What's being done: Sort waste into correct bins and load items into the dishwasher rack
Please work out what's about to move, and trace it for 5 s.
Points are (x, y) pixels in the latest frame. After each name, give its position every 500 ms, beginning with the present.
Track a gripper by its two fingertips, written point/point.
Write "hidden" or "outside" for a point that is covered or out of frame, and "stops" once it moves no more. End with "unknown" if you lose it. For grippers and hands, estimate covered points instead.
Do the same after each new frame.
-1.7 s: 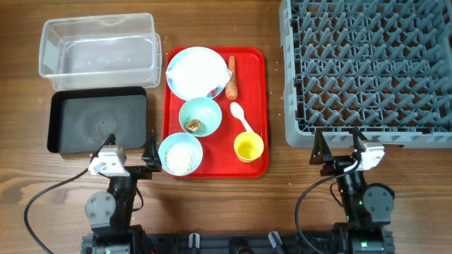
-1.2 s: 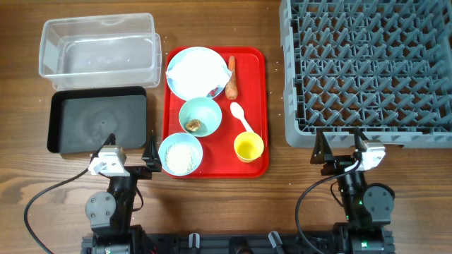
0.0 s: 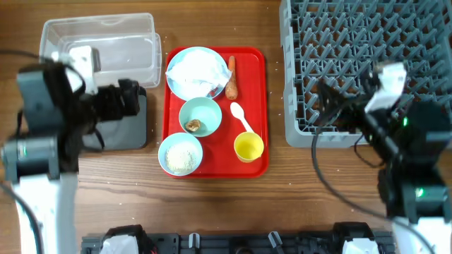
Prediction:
green bowl: (200, 116) (200, 116) (200, 116) (196, 117) (136, 95) (98, 106) (73, 109) (75, 105) (89, 101) (99, 92) hidden
brown food scrap: (193, 126) (193, 126) (193, 126) (189, 126) (133, 102) hidden hidden hidden (87, 130) (92, 135) (93, 134)
robot's left gripper: (95, 90)/(136, 85) (186, 90)/(218, 93) (216, 120)/(231, 123) (214, 121)/(214, 121) (155, 87)/(155, 86) (95, 98)/(95, 98) (65, 97)/(65, 97) (65, 97)/(65, 97) (65, 97)/(65, 97) (144, 59)/(144, 59) (218, 107)/(218, 107)
robot's right gripper: (318, 82)/(358, 74) (305, 79)/(339, 77) (306, 81)/(336, 80) (306, 82)/(335, 81) (306, 84)/(335, 83) (306, 84)/(335, 84) (306, 84)/(335, 84) (306, 85)/(335, 84) (306, 85)/(335, 84) (305, 86)/(335, 85) (303, 87)/(332, 87)

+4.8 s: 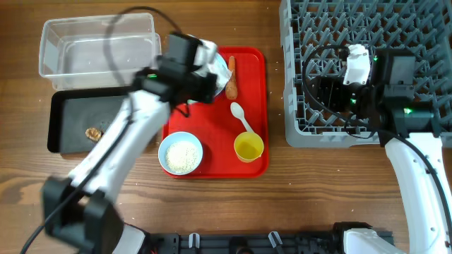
light blue bowl: (180, 153) (180, 153) (180, 153) (180, 152) (178, 147) (119, 114) (101, 108) (107, 90) (107, 90) (112, 93) (149, 117)
white rice: (182, 156) (182, 156) (182, 156) (182, 155) (179, 151) (119, 119) (99, 116) (110, 122) stops
robot's left gripper: (209, 85)/(209, 85) (213, 115)/(226, 122) (198, 127)/(218, 130) (197, 150)/(211, 152) (199, 154)/(199, 154) (141, 104)/(141, 104) (108, 97)/(108, 97) (103, 83)/(103, 83) (100, 81)/(100, 81) (101, 83)/(101, 83) (158, 95)/(158, 95)

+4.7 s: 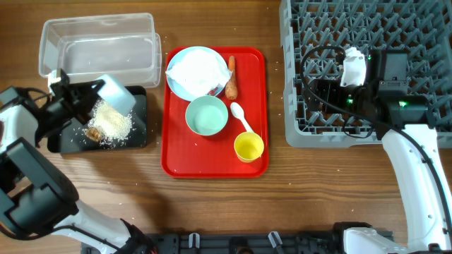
light blue bowl: (115, 95) (171, 132) (180, 140) (188, 149) (194, 154) stops
crumpled white napkin: (198, 73) (198, 73) (198, 73) (198, 73) (199, 71) (200, 67) (200, 63) (153, 50) (119, 50) (118, 54) (118, 54)
robot's left gripper: (105, 82)/(105, 82) (185, 123)/(185, 123) (197, 150)/(208, 151) (194, 115)/(228, 118) (183, 61)/(213, 64) (189, 71)/(213, 73) (200, 72)/(200, 72) (143, 15)/(143, 15) (94, 48)/(125, 38) (145, 38)/(176, 34) (183, 68)/(210, 71)

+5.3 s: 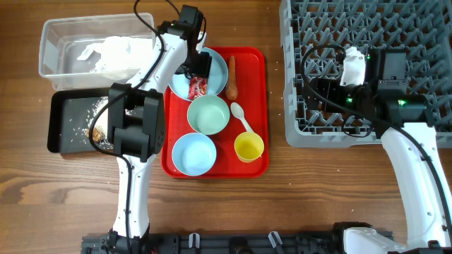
red wrapper: (198, 80) (173, 65) (129, 32) hidden (119, 54) stops
yellow cup: (249, 147) (249, 147) (249, 147) (249, 147) (249, 147) (249, 147) (249, 147) (248, 148) (246, 142) (230, 87) (221, 49)
robot's left gripper: (188, 71)/(206, 74) (189, 65)/(189, 65) (106, 30)/(129, 25) (124, 50)/(157, 44) (198, 58)/(231, 62) (174, 77)/(209, 78) (202, 95)/(235, 104) (227, 130)/(252, 141) (236, 141)/(236, 141) (207, 84)/(207, 84) (213, 53)/(213, 53)
robot's right gripper: (303, 91)/(333, 93) (303, 90)/(333, 92) (303, 88)/(333, 89) (303, 86)/(333, 87) (303, 85)/(333, 87) (289, 89)/(318, 89) (278, 96)/(308, 96) (311, 90)/(343, 97) (311, 90)/(343, 97) (286, 71)/(310, 71) (252, 72)/(258, 53)

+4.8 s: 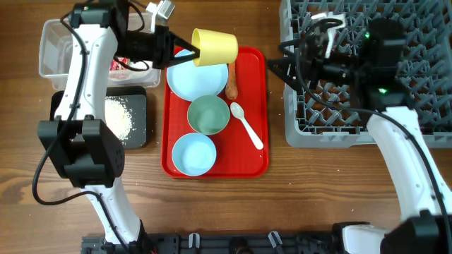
light blue bowl: (194, 154) (194, 154) (194, 154) (194, 154) (194, 154) (194, 154) (194, 154) (194, 154) (194, 154) (191, 154) (181, 154)
yellow cup: (215, 47) (234, 53) (254, 52) (277, 50) (314, 73) (339, 104) (330, 117) stops
robot's left gripper: (201, 53)/(201, 53) (232, 61)/(232, 61) (233, 63)/(235, 59) (222, 62)/(227, 57) (195, 73)/(218, 76) (187, 73)/(212, 78) (186, 73)/(211, 78) (169, 77)/(200, 74) (141, 69)/(175, 61) (80, 71)/(113, 54) (80, 71)/(113, 54)
robot's right gripper: (266, 65)/(276, 48) (252, 70)/(255, 49) (253, 66)/(254, 53) (289, 47)/(296, 47) (328, 62)/(348, 69) (333, 102)/(355, 108) (325, 97)/(361, 105) (264, 71)/(298, 72) (228, 91)/(254, 93) (214, 119)/(230, 121) (220, 120)/(221, 120)

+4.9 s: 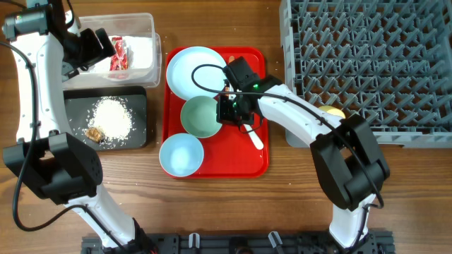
green bowl: (201, 116) (251, 64) hidden hidden (319, 10) (312, 20) (307, 27) stops
light blue bowl: (182, 155) (180, 153) (180, 153) (180, 153) (180, 153) (180, 153) (180, 153) (180, 153) (180, 153) (178, 150) (225, 111)
robot's right gripper: (220, 120)/(221, 120) (270, 70)/(270, 70) outside outside outside (301, 7)/(325, 1) (295, 4)/(327, 0) (191, 106)/(221, 95) (189, 144)/(202, 141) (199, 145)/(199, 145) (241, 116)/(241, 116)

